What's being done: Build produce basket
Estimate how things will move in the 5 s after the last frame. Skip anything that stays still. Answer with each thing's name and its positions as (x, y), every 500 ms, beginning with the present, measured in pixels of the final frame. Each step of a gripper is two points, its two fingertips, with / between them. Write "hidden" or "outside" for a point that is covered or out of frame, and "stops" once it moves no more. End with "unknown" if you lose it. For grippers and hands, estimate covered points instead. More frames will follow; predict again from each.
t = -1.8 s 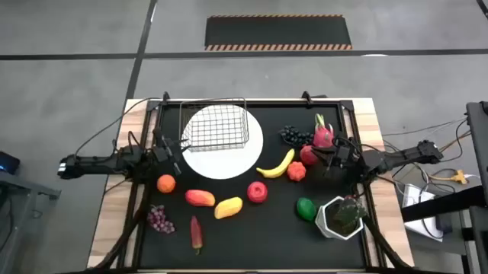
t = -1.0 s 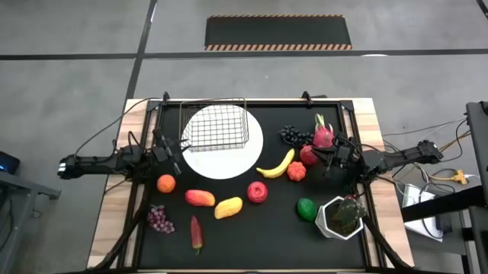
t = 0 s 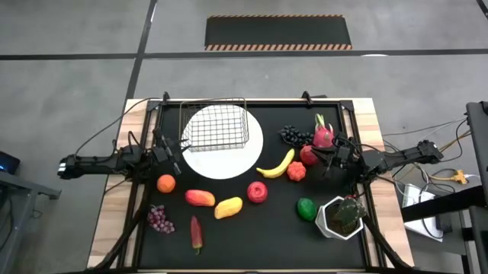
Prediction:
left gripper: (188, 139)/(191, 146) (182, 135)/(185, 142) (176, 131)/(178, 138) (170, 127)/(172, 133) (161, 123)/(164, 128) (158, 121)/(161, 127) (160, 121)/(163, 127) (162, 122)/(165, 128) stops
right gripper: (313, 148)/(311, 151) (316, 143)/(315, 146) (320, 139)/(319, 142) (324, 135)/(323, 137) (319, 132)/(318, 135) (300, 137)/(298, 141) (270, 148)/(270, 152) (241, 159)/(241, 163) (246, 169)/(248, 177) (249, 174)/(253, 186) (252, 178)/(257, 195)

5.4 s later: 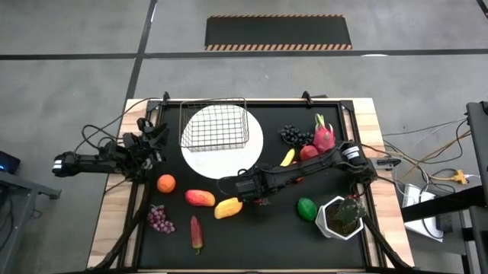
red apple: (257, 192) hidden hidden (255, 194) (255, 193) (255, 193) (255, 193) (244, 173) (230, 148) (220, 125) (220, 117)
right gripper: (254, 181)/(260, 202) (254, 183)/(260, 202) (254, 184)/(259, 202) (253, 185)/(258, 202) (252, 185)/(258, 202) (253, 185)/(258, 202) (253, 185)/(258, 202) (243, 165)/(245, 182) (231, 139)/(229, 157) (222, 117)/(218, 134) (222, 109)/(217, 125)

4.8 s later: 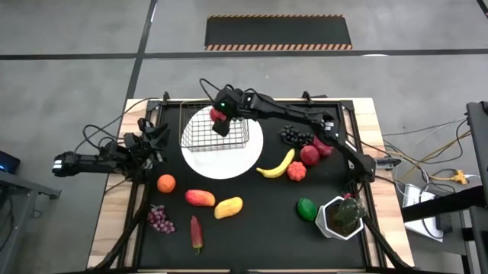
red apple: (219, 114) (221, 120) (223, 122) stops
left gripper: (166, 123)/(170, 129) (165, 123)/(169, 129) (165, 123)/(169, 129) (165, 123)/(169, 129) (168, 126)/(170, 131) (174, 132)/(175, 138) (180, 139)/(179, 145) (194, 146)/(192, 153) (219, 156)/(216, 162) (226, 178)/(224, 184) (226, 190)/(224, 202)
right gripper: (221, 107)/(217, 123) (223, 113)/(219, 129) (226, 110)/(218, 132) (226, 107)/(219, 129) (230, 113)/(225, 136) (238, 133)/(237, 157) (245, 153)/(250, 179) (256, 154)/(260, 180) (284, 149)/(286, 174) (294, 148)/(294, 174) (294, 148)/(295, 174)

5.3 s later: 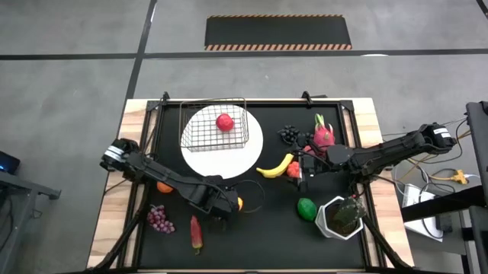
yellow mango: (228, 208) hidden (228, 208) hidden hidden hidden (213, 130) (209, 126) (206, 121) stops
left gripper: (226, 196)/(225, 213) (225, 196)/(230, 217) (226, 200)/(230, 215) (224, 193)/(228, 208) (222, 186)/(225, 201) (218, 150)/(219, 165) (214, 123)/(214, 138) (210, 118)/(210, 133) (207, 114)/(207, 128) stops
right gripper: (294, 148)/(295, 174) (294, 148)/(295, 174) (294, 148)/(295, 174) (294, 148)/(295, 174) (294, 148)/(294, 174) (294, 148)/(293, 174) (293, 149)/(290, 174) (291, 150)/(285, 174) (290, 151)/(280, 173) stops

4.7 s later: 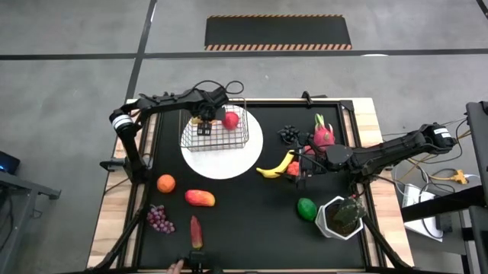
yellow banana: (278, 167) (278, 167) (278, 167) (278, 167) (278, 167) (278, 167) (278, 167) (274, 164) (263, 159) (253, 153) (244, 145)
left gripper: (204, 111)/(205, 126) (204, 111)/(205, 126) (206, 113)/(207, 128) (207, 113)/(208, 132) (211, 110)/(211, 137) (226, 125)/(227, 150) (224, 124)/(228, 149) (224, 124)/(228, 150) (225, 125)/(228, 151) (225, 127)/(229, 152) (229, 130)/(232, 155)
right gripper: (289, 152)/(278, 173) (289, 152)/(278, 173) (286, 145)/(276, 168) (281, 143)/(277, 167) (279, 145)/(277, 167) (277, 147)/(274, 168) (273, 153)/(275, 175) (270, 156)/(275, 175) (261, 153)/(263, 169) (251, 150)/(251, 162) (242, 146)/(239, 155)

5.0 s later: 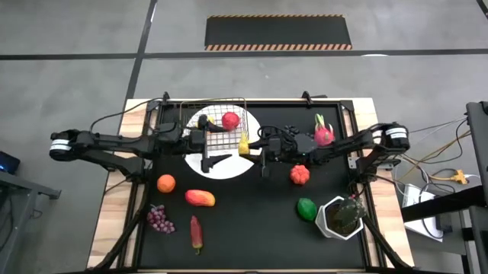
yellow banana: (244, 145) (240, 142) (240, 144) (241, 144) (223, 120) (219, 112) (218, 109) stops
left gripper: (229, 130)/(232, 155) (242, 142)/(245, 167) (243, 148)/(246, 161) (243, 152)/(246, 161) (222, 127)/(228, 134) (216, 117)/(223, 124) (215, 114)/(223, 120) (214, 111)/(223, 116) (212, 110)/(224, 117) (207, 107)/(228, 119) (204, 104)/(227, 122)
right gripper: (242, 146)/(239, 155) (239, 144)/(236, 153) (239, 145)/(236, 157) (244, 137)/(243, 156) (256, 129)/(253, 149) stops

